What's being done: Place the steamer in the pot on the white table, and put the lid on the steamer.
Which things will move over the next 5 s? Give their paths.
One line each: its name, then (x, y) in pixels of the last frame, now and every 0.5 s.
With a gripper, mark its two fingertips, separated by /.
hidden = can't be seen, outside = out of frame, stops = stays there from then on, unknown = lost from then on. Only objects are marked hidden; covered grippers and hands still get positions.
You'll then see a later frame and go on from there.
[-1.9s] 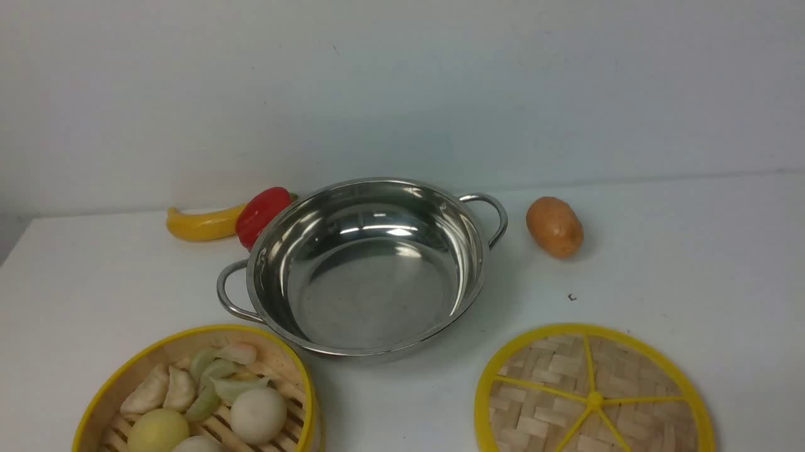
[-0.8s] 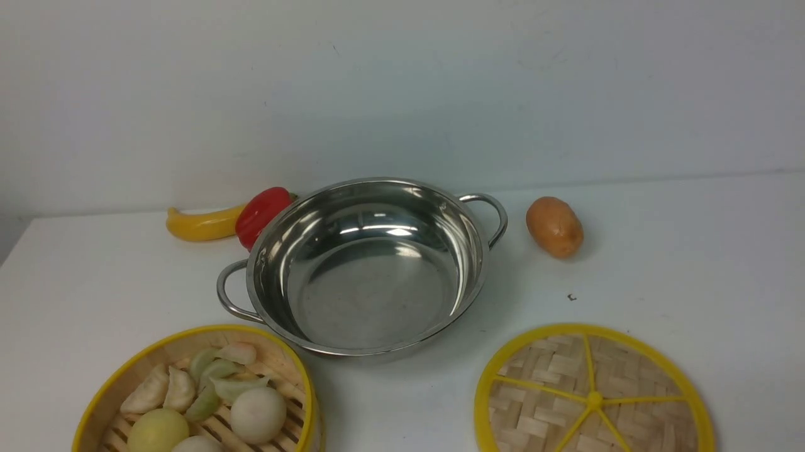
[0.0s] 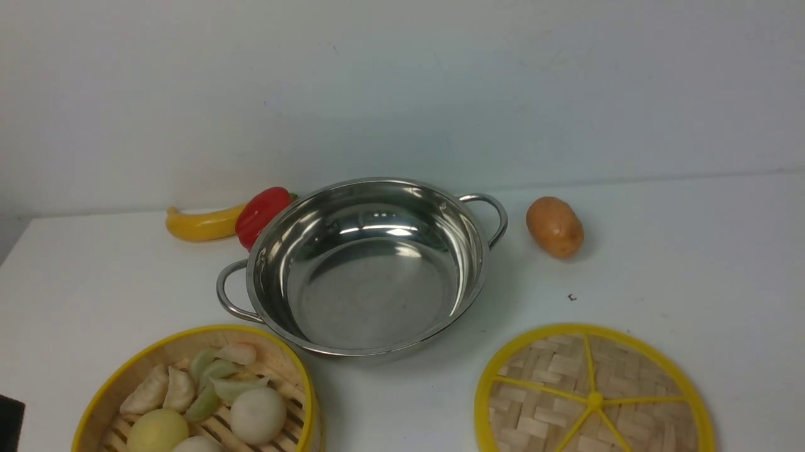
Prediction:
bamboo steamer basket with dumplings: (196, 412) (196, 412) (196, 412) (190, 413) (167, 390) (184, 244) (357, 227) (360, 247) (367, 258) stops
robot's left gripper: outside outside (29, 424)/(64, 415) (87, 436)/(116, 429) (9, 440)/(15, 438) (73, 218)/(79, 217) (275, 189)/(280, 189) (290, 212)/(294, 212) (302, 235)/(306, 235) (303, 229)/(318, 230) (252, 111)/(281, 116)
robot's right gripper: outside outside outside outside outside (800, 422)/outside (800, 437)/outside (800, 444)/outside (800, 444)/outside outside (764, 400)/(788, 397)

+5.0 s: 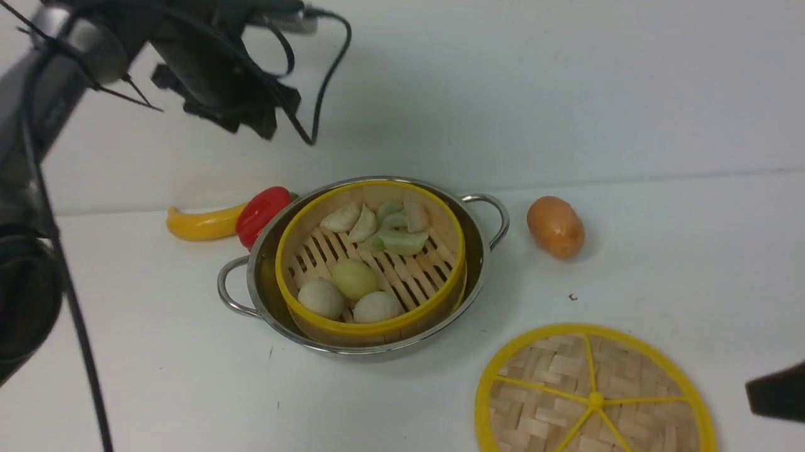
woven steamer lid with yellow rim: (595, 409) (595, 409) (595, 409) (595, 409) (600, 411) (535, 353) (452, 279) (381, 226) (372, 245) (369, 249) (366, 251)
robot's left gripper: (252, 111)/(281, 116) (152, 40)/(152, 40) outside outside outside outside outside (3, 451)/(7, 451) stops
robot's right gripper: (764, 400)/(788, 397) (630, 318)/(653, 309) (601, 362)/(623, 353) (577, 399)/(598, 389) (588, 407)/(601, 401) (521, 221)/(534, 214) (389, 184)/(400, 177) (380, 210)/(390, 202) (371, 226)/(380, 218) (362, 228)/(371, 220) (356, 230)/(365, 222)

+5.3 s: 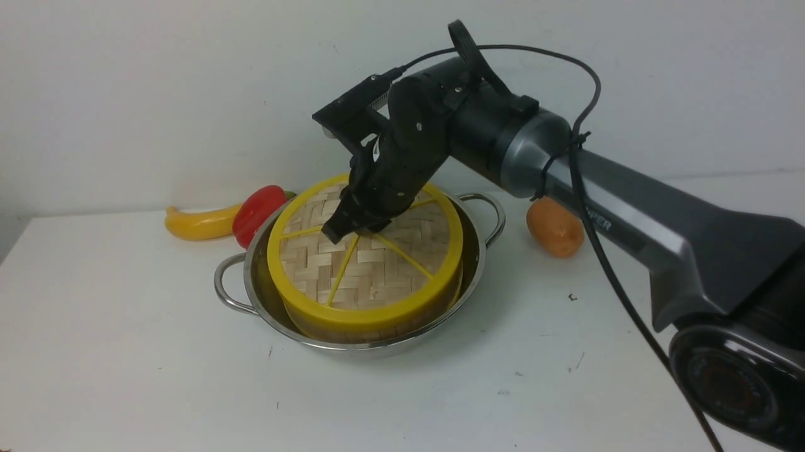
robot's left gripper: (3, 450)/(7, 450) (3, 450)/(7, 450) (3, 450)/(7, 450) (3, 450)/(7, 450) (3, 450)/(7, 450) (3, 450)/(7, 450) (3, 450)/(7, 450) (3, 450)/(7, 450) (3, 449)/(7, 449) outside outside
robot's right gripper: (353, 228)/(363, 220) (355, 226)/(364, 218) (355, 225)/(364, 217) (353, 224)/(363, 216) (352, 223)/(361, 215) (350, 220)/(360, 212) (347, 218)/(356, 210) (343, 222)/(352, 215) (320, 203)/(359, 177) outside outside

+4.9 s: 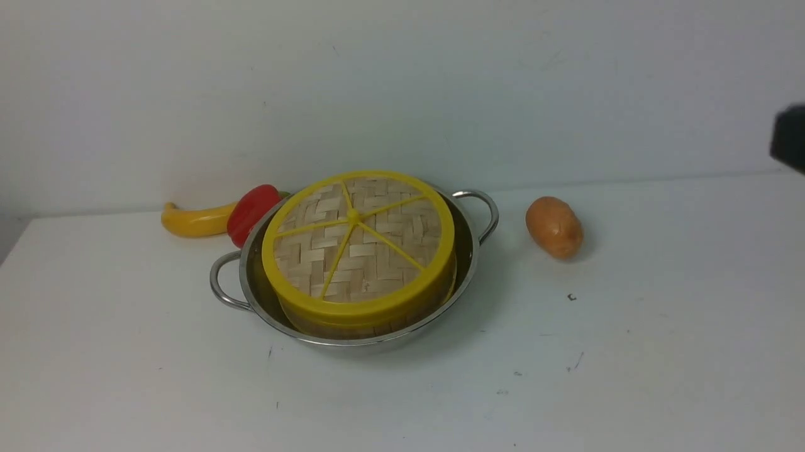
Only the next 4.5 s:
robot's left gripper: outside outside outside outside outside outside outside/(38, 450) stops
robot's right gripper: (793, 122)/(793, 122) outside outside outside outside outside outside outside outside outside

